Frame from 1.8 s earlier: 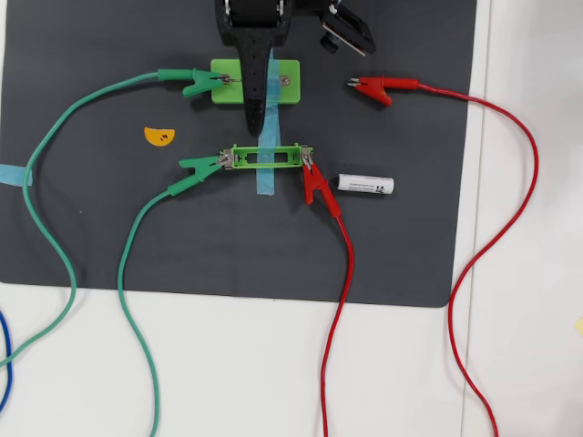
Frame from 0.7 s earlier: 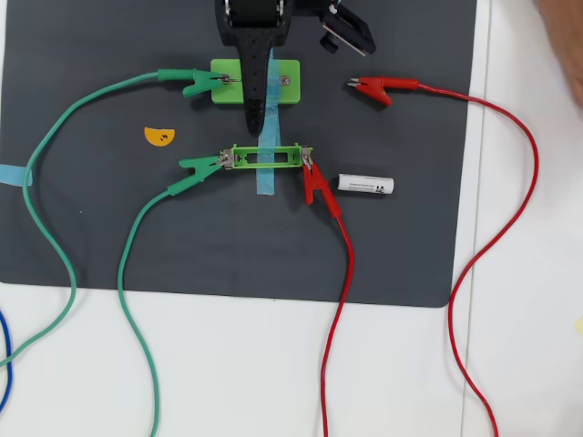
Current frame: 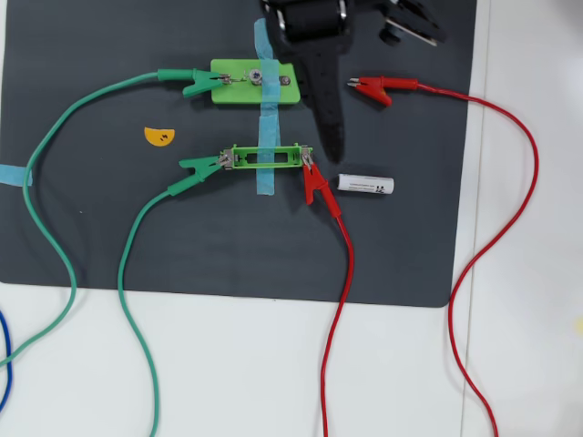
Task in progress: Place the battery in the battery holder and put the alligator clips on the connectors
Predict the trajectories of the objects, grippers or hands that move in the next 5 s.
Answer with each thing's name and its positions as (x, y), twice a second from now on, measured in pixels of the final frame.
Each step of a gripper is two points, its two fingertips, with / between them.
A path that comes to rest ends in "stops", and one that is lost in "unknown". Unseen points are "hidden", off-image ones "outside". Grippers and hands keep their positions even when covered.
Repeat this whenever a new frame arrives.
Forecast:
white battery: (365, 184) (365, 184) (365, 184) (365, 184) (365, 184) (369, 176) (381, 154) hidden hidden hidden hidden
black robot gripper: (334, 157)/(336, 163) (363, 169)/(365, 197) (372, 176)/(371, 221) (360, 176)/(355, 227) (363, 175)/(358, 216) (367, 169)/(366, 186) (345, 151)/(345, 168) (281, 154)/(280, 171) (261, 148)/(260, 164) (265, 149)/(265, 165) (268, 149)/(267, 166)

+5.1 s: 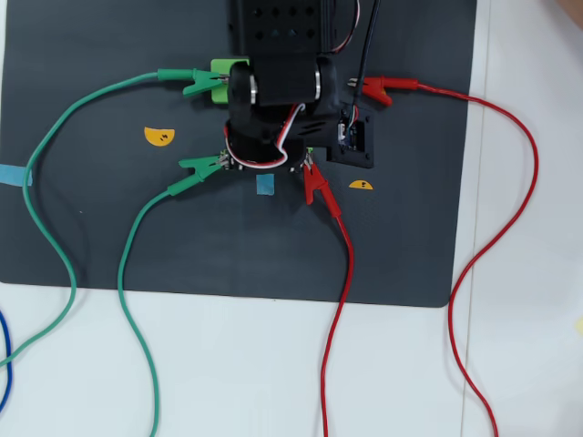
black robot gripper: (269, 149)/(268, 166) (267, 151)/(264, 186) (265, 152)/(261, 207) (280, 127)/(281, 143) (291, 138)/(292, 147) (290, 150)/(291, 157) (287, 151)/(288, 158) (326, 94)/(329, 138) (381, 71)/(384, 120) (389, 71)/(388, 127) (384, 72)/(380, 131)

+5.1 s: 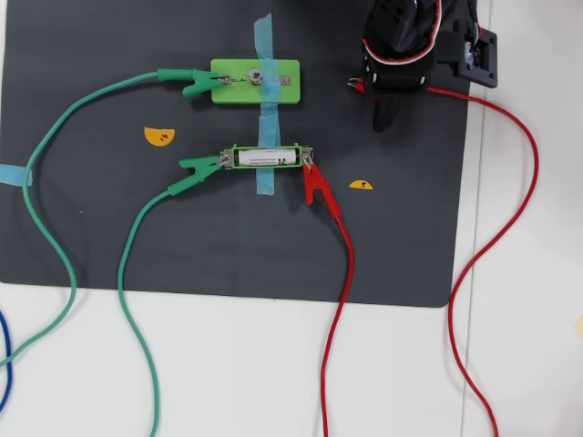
red alligator clip: (382, 87) (382, 87) (382, 87) (383, 87) (387, 88) (387, 88) (387, 88) (386, 89) (384, 90) (383, 90) (360, 92)
black robot gripper: (383, 73)/(379, 131) (384, 73)/(381, 129) (384, 73)/(382, 129) (383, 76)/(383, 112) (385, 79)/(385, 98) (384, 79)/(384, 98) (384, 79)/(383, 98) (383, 79)/(383, 100) (383, 81)/(383, 103) (382, 81)/(382, 100) (359, 83)/(359, 102)

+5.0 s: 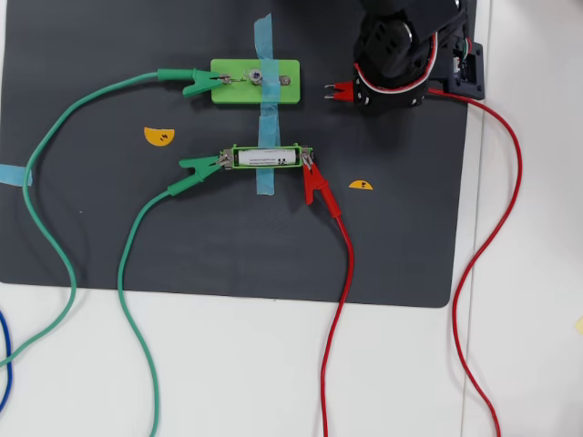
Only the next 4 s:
red alligator clip: (360, 92) (334, 100) (332, 103) (322, 99) (323, 97) (316, 99) (312, 102) (309, 106) (309, 106)
black robot gripper: (359, 83)/(359, 102) (335, 89)/(332, 110) (333, 92)/(329, 113) (324, 88)/(318, 109) (325, 86)/(317, 106) (318, 88)/(308, 108) (313, 91)/(288, 135) (316, 89)/(282, 172) (325, 83)/(308, 169)

